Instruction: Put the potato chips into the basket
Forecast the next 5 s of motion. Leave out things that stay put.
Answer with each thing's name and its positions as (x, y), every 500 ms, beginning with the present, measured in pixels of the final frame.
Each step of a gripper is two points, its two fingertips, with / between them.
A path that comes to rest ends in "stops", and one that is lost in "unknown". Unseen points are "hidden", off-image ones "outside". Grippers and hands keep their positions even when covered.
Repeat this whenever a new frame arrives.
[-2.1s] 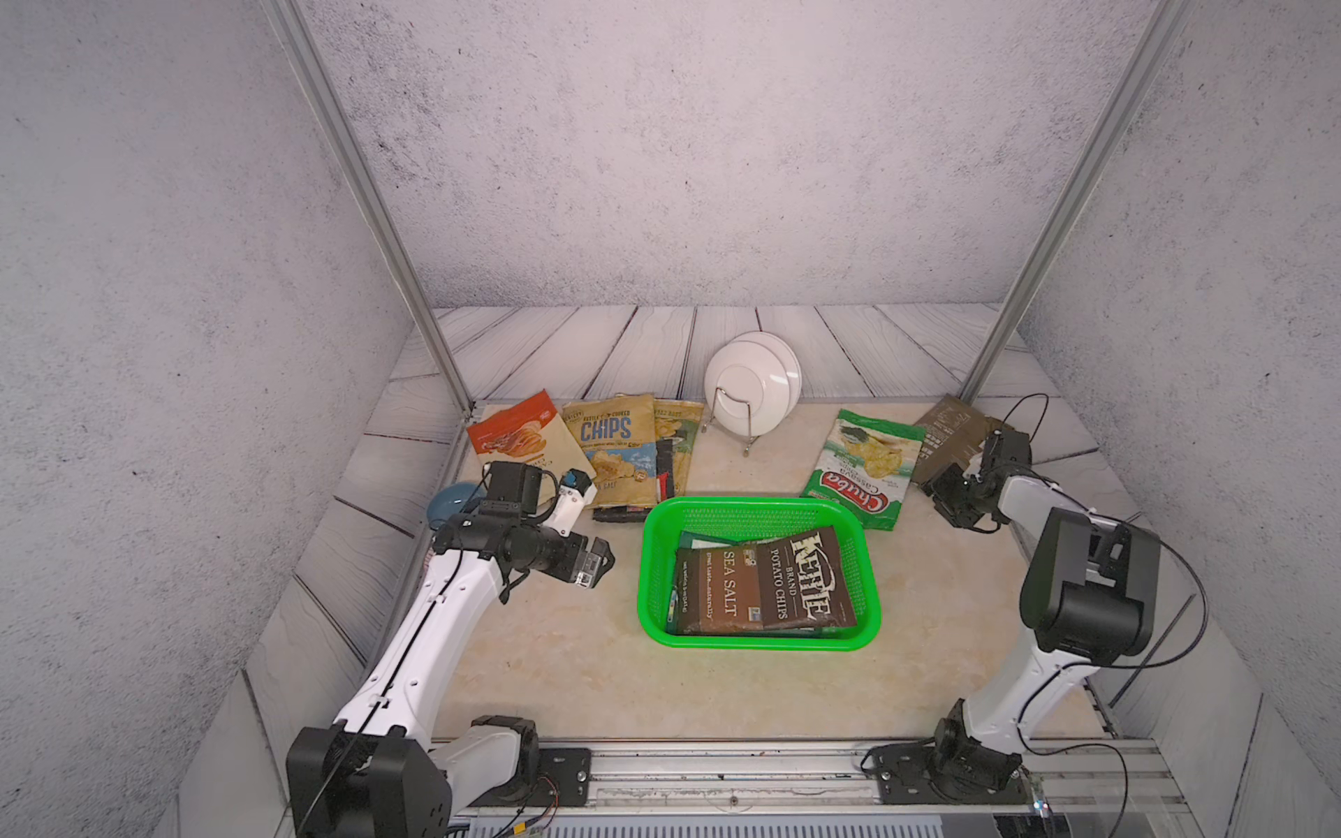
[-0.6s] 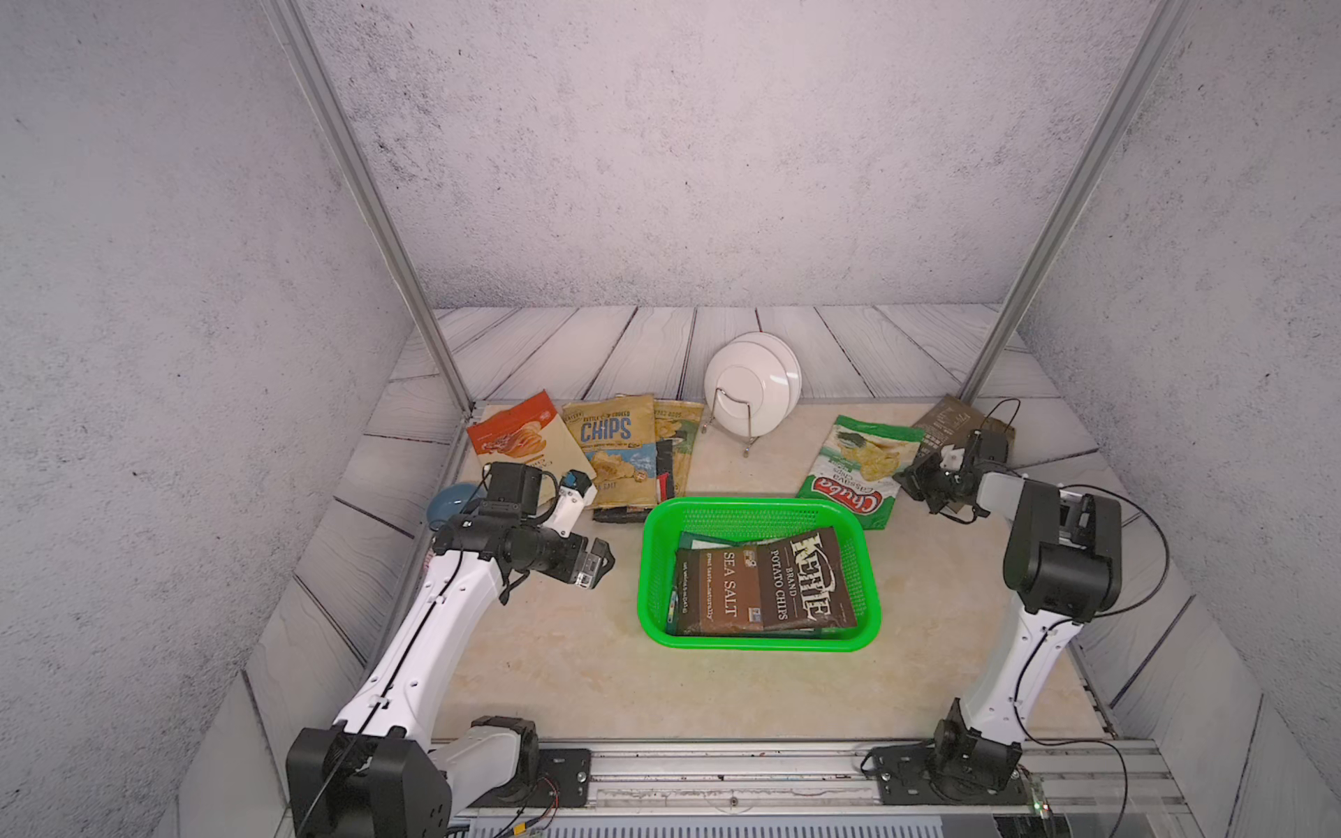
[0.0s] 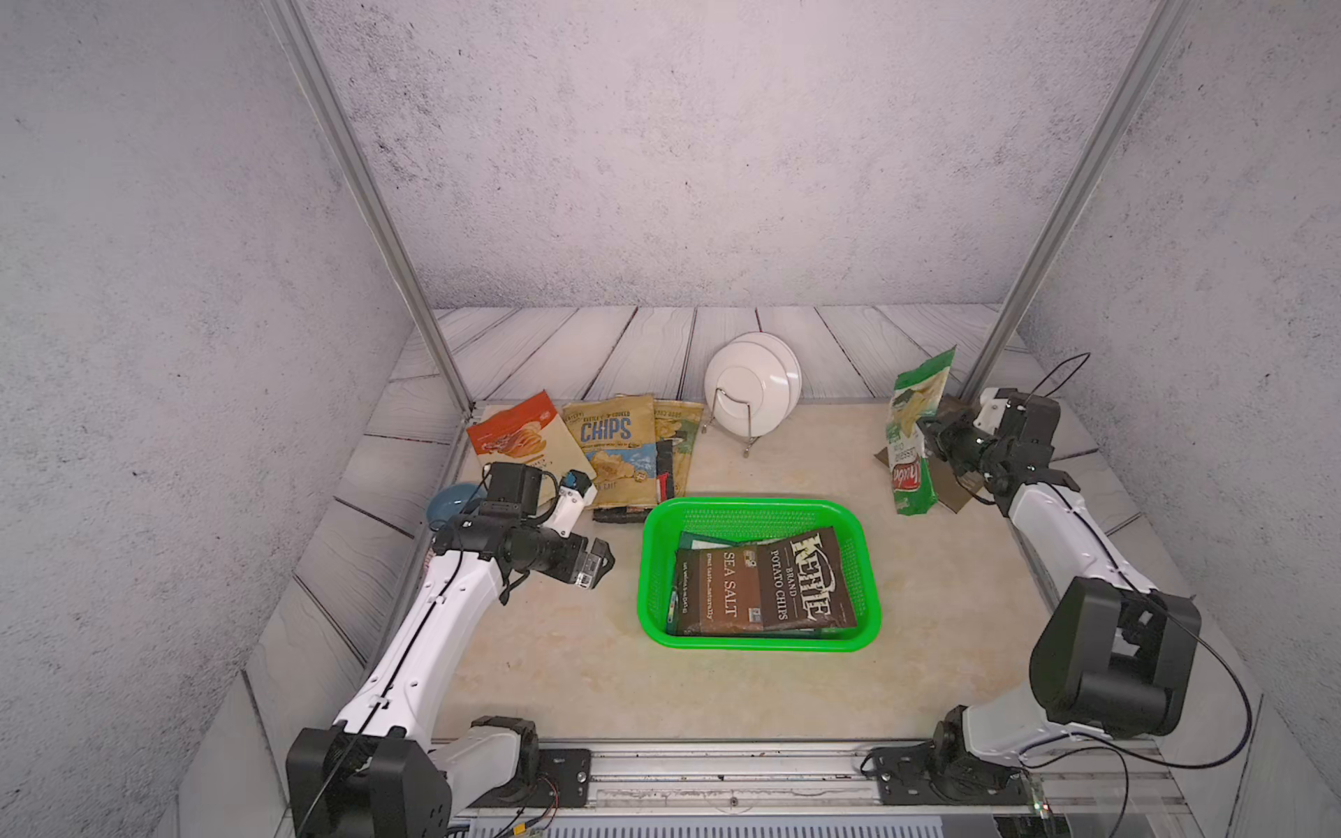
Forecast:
green Chuba cassava chips bag: (918, 432) (865, 425) (809, 459) (796, 480) (783, 501) (777, 506) (776, 505) (767, 514) (752, 527) (748, 574) (748, 585)
robot's right gripper: (917, 420)/(918, 421) (882, 410)/(883, 411) (825, 451)/(826, 451) (808, 482)/(809, 482) (793, 480)/(794, 479) (785, 473)/(785, 472) (780, 475)/(780, 474) (768, 484)/(768, 483) (750, 499)/(749, 497) (748, 550)/(746, 486) (758, 485)/(805, 448)

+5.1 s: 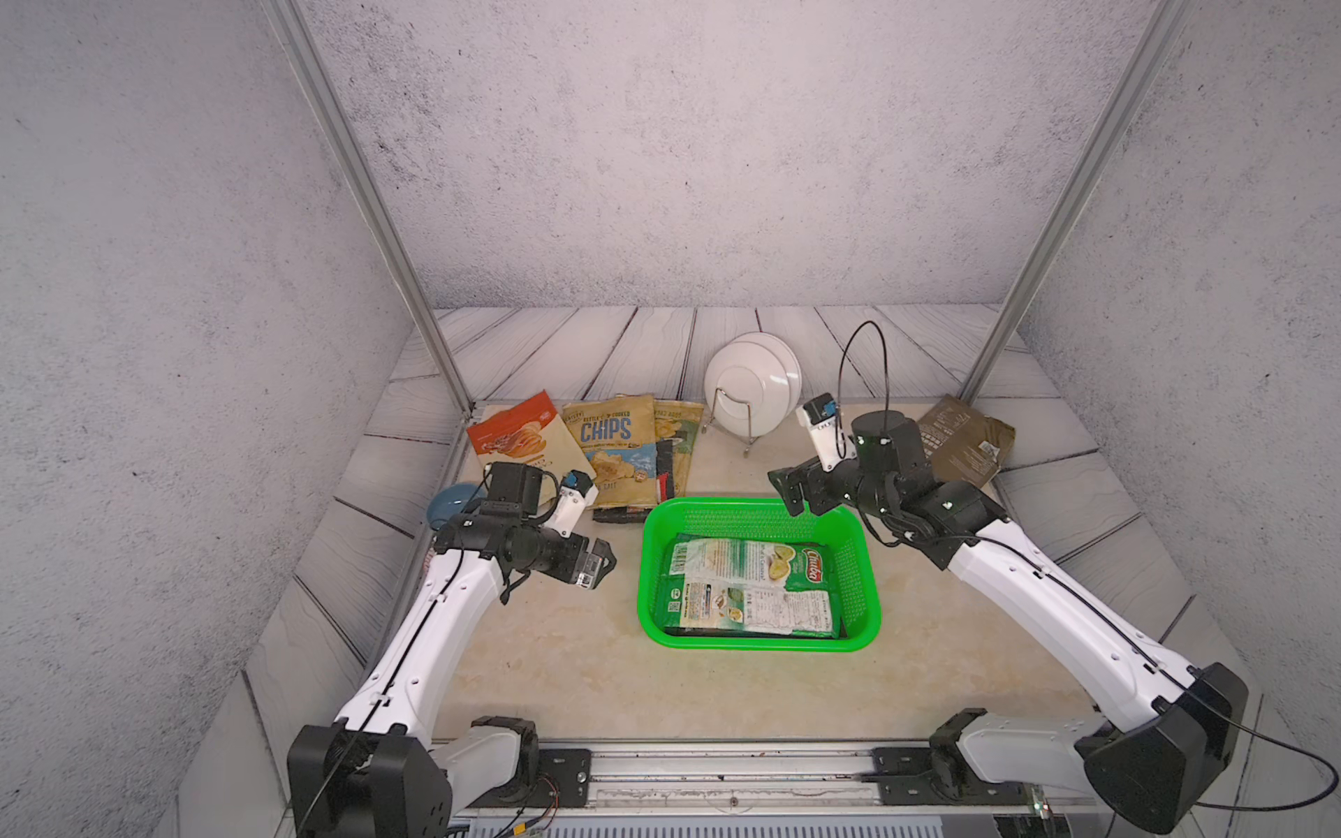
robot's right gripper: (771, 473)/(821, 449) (867, 460)/(914, 479) (880, 451)/(922, 453) (875, 463)/(909, 460) (882, 462)/(914, 459) (881, 468)/(916, 465) (876, 468)/(915, 474) (882, 471)/(909, 475) (895, 476)/(896, 476) (884, 483)/(909, 488) (909, 487)/(940, 503)

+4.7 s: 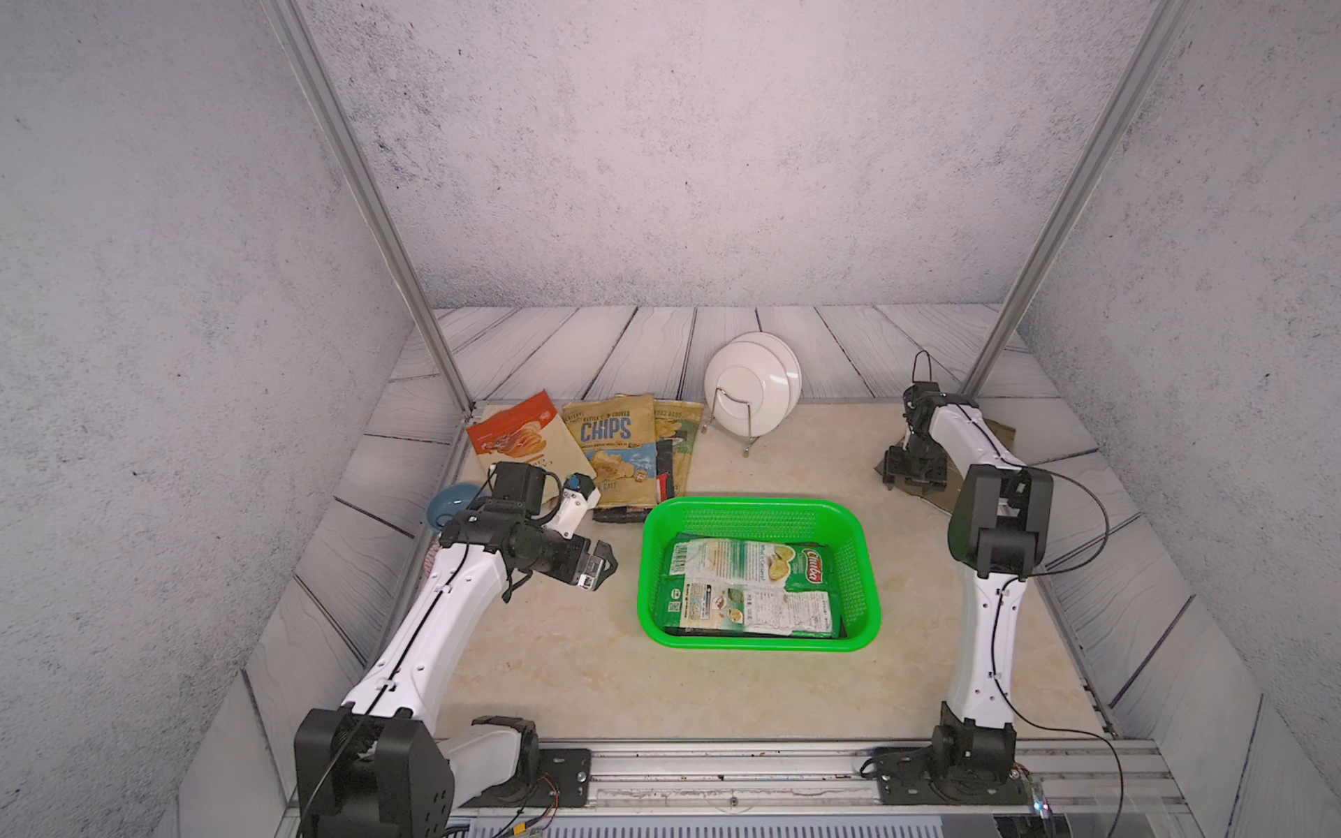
light blue and brown cassava chips bag: (947, 455) (943, 455) (945, 453) (945, 450) (943, 445) (942, 435) (940, 440) (903, 440) (841, 450) (793, 470) (770, 483)
robot's left gripper: (569, 550)/(614, 567) (569, 550)/(615, 567) (569, 550)/(615, 567) (569, 550)/(615, 567) (569, 550)/(615, 567) (569, 550)/(615, 567) (568, 548)/(614, 565) (571, 547)/(616, 566) (625, 469)/(664, 509) (717, 476)/(742, 531) (734, 451)/(763, 501)
robot's right gripper: (890, 487)/(924, 492) (933, 476)/(957, 501) (943, 488)/(950, 519) (956, 489)/(955, 517) (950, 486)/(948, 499) (955, 483)/(955, 484) (959, 418)/(959, 419) (930, 391)/(931, 392) (868, 401)/(868, 401) (796, 430)/(797, 430) (762, 439)/(763, 439)

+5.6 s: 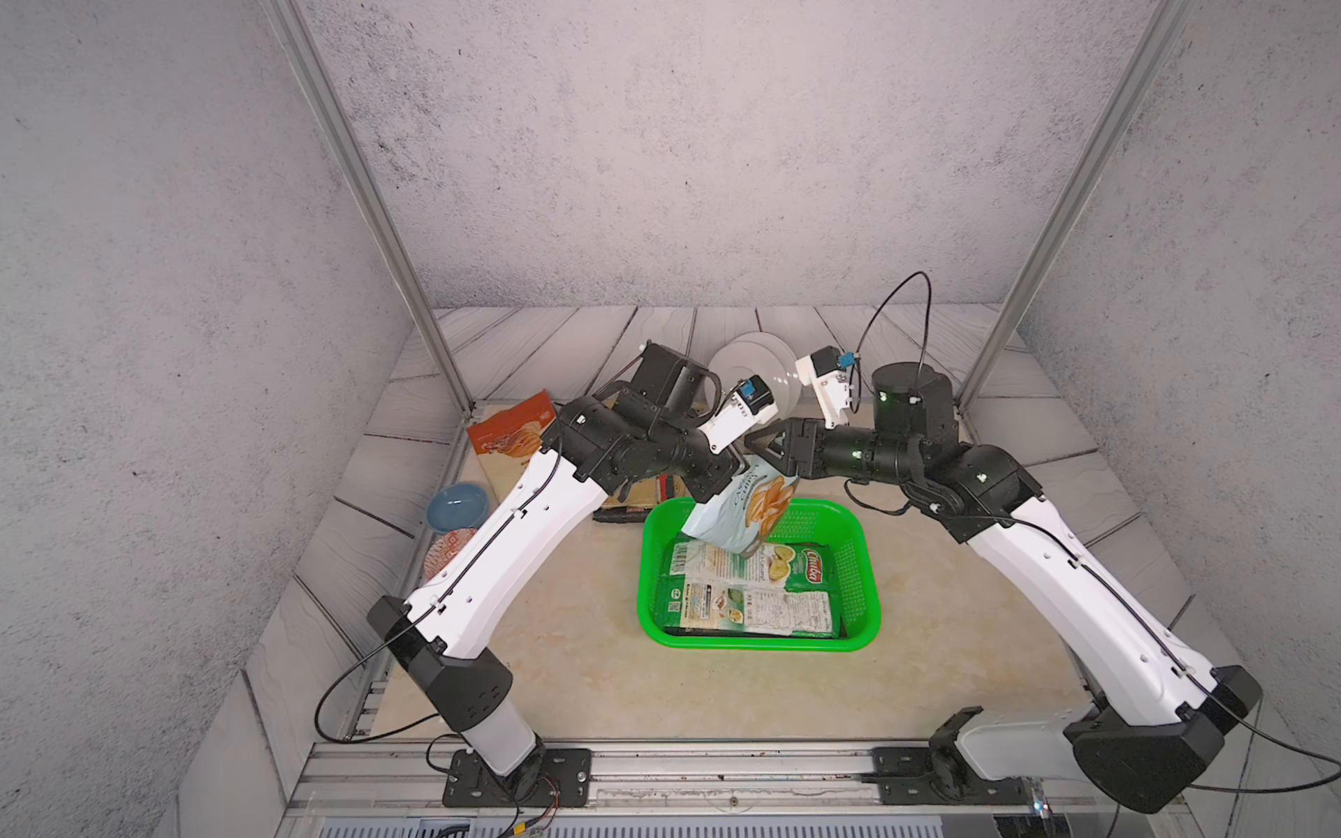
light blue and brown cassava chips bag: (742, 499) (731, 490) (725, 494) (725, 503) (726, 501) (727, 503) (729, 504) (748, 539) (758, 577) stops
robot's left gripper: (744, 465)/(745, 466) (728, 467)/(729, 468) (713, 461)/(713, 462) (712, 476)/(713, 477) (709, 471)/(710, 472) (701, 459)/(701, 460) (688, 467)/(689, 467) (679, 522)/(687, 526) (678, 538)/(689, 546) (641, 512)/(672, 536) (646, 515)/(673, 538)
robot's right gripper: (745, 439)/(762, 439) (804, 458)/(823, 464) (802, 485)/(809, 494) (795, 479)/(794, 485) (801, 473)/(789, 474) (803, 471)/(795, 471) (802, 473)/(800, 474) (817, 506)/(819, 507) (812, 543)/(815, 543) (811, 541)/(832, 547) (813, 518)/(838, 525)

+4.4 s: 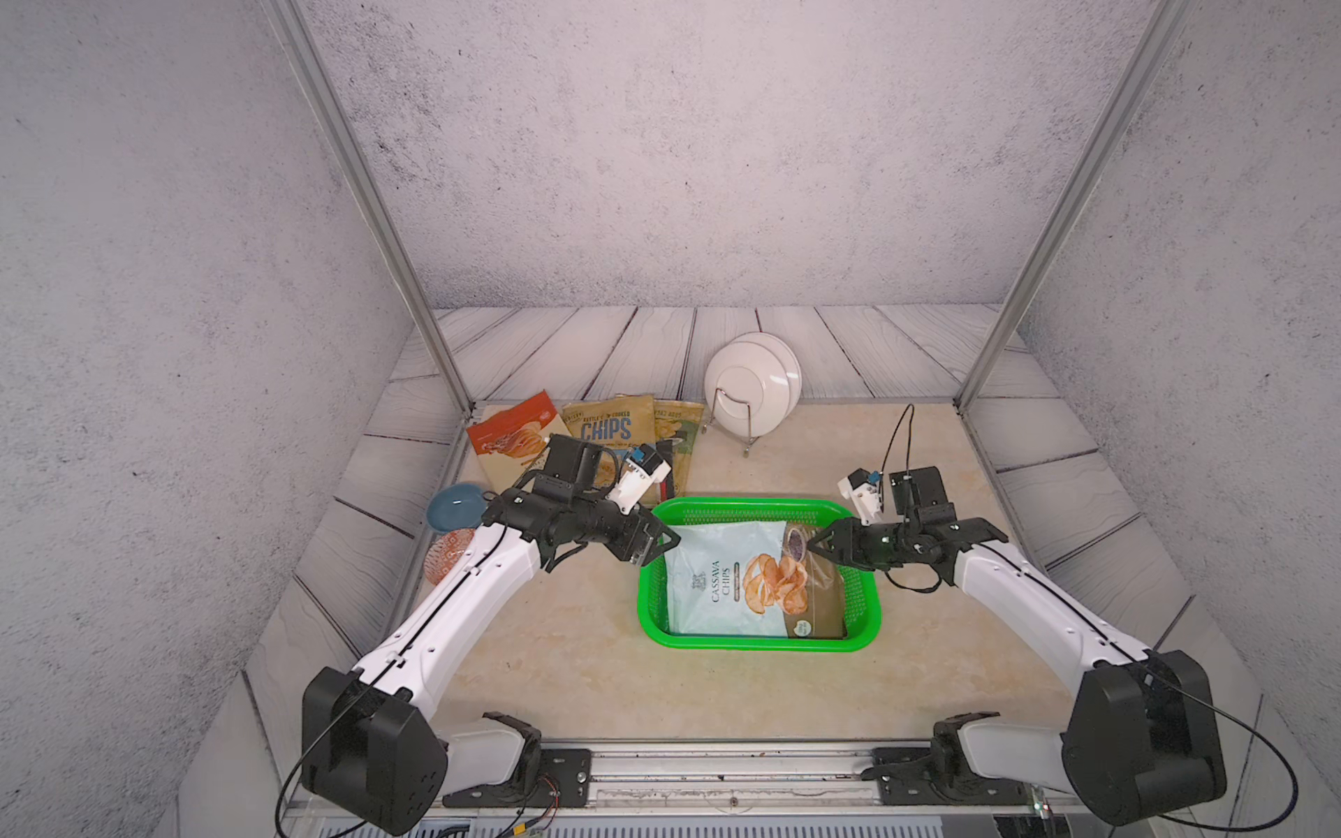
robot's left gripper: (650, 517)/(677, 539) (641, 510)/(670, 534) (613, 503)/(646, 527) (549, 479)/(584, 500) (552, 466)/(583, 486) (551, 470)/(581, 491) (551, 467)/(570, 481) (549, 461)/(570, 479) (552, 461)/(562, 472) (551, 460)/(553, 462) (527, 415)/(529, 417)
robot's right gripper: (807, 545)/(821, 549) (823, 516)/(849, 523) (792, 530)/(813, 536) (792, 524)/(812, 530) stops

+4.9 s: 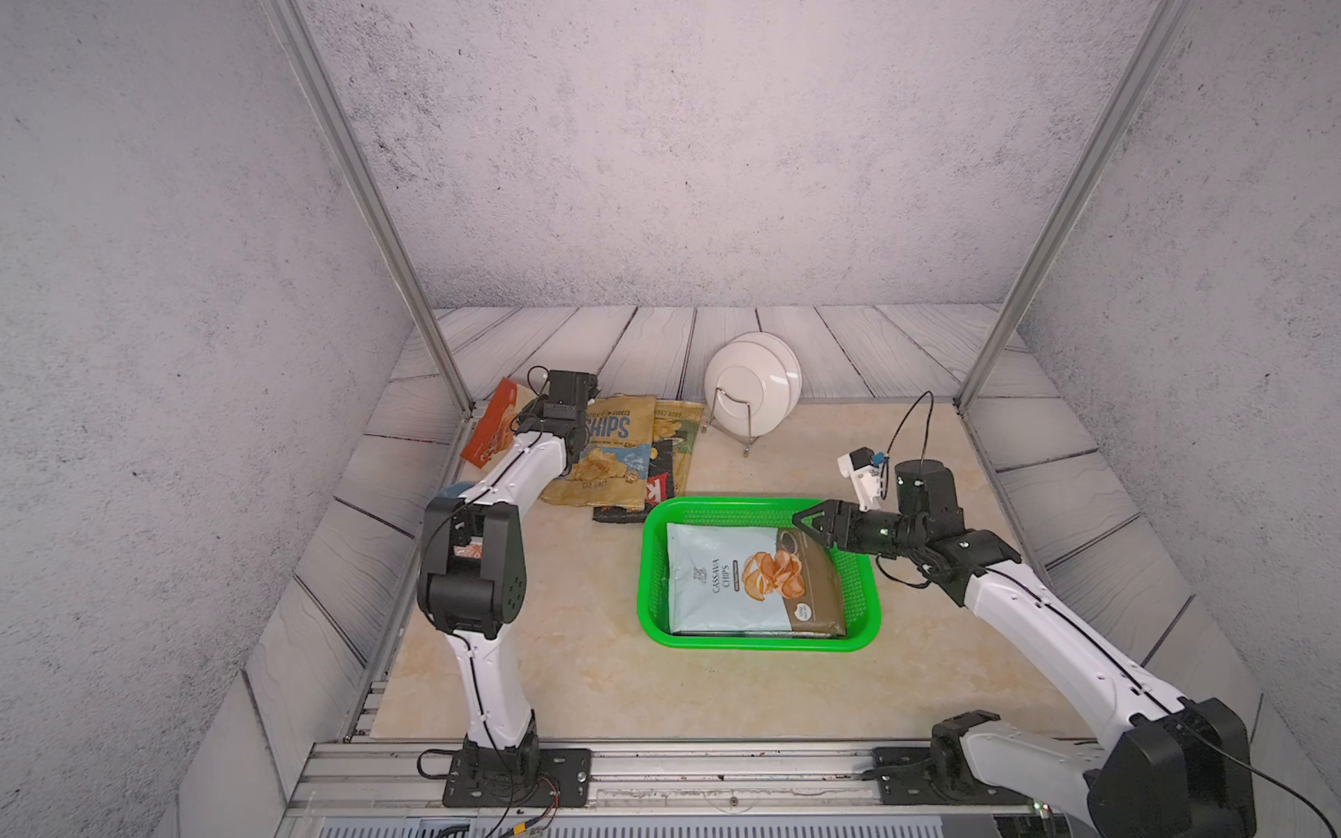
orange-red chips bag: (509, 425) (556, 444) (603, 462) (643, 480) (673, 495) (704, 511) (704, 515) (708, 509) (723, 497) (736, 541) (744, 568)
robot's left gripper: (531, 420)/(533, 422) (518, 381)/(521, 384) (575, 398)/(578, 401) (639, 459)/(641, 462) (653, 469)/(655, 473) (662, 487)/(663, 490) (664, 492)/(665, 495) (667, 487)/(668, 489) (659, 471)/(661, 473) (663, 510)/(666, 511) (677, 536)/(679, 538)
robot's right gripper: (792, 519)/(812, 523) (790, 516)/(810, 520) (791, 513)/(808, 514) (786, 515)/(799, 512) (780, 516)/(788, 509) (800, 488)/(808, 480) (794, 460)/(796, 457) (796, 436)/(796, 436) (815, 442)/(815, 442) (827, 504)/(827, 504) (843, 539)/(844, 540)

